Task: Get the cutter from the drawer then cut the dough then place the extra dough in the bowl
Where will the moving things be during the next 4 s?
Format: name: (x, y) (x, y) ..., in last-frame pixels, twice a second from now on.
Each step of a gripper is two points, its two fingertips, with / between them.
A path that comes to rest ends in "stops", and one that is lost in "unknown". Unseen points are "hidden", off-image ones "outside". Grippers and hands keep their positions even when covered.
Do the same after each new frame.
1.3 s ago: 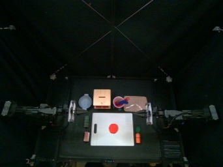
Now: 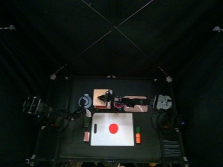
wooden drawer with red front: (102, 102) (102, 102) (102, 102) (102, 102) (102, 102) (102, 102) (102, 106) (101, 109) (101, 112)
left gripper: (99, 110)/(99, 111) (99, 111)/(99, 113) (102, 108)/(102, 111) (103, 107)/(104, 109) (103, 107)/(104, 108) (103, 108)/(103, 109) (103, 112)/(103, 113) (102, 116)/(103, 116) (103, 119)/(103, 120)

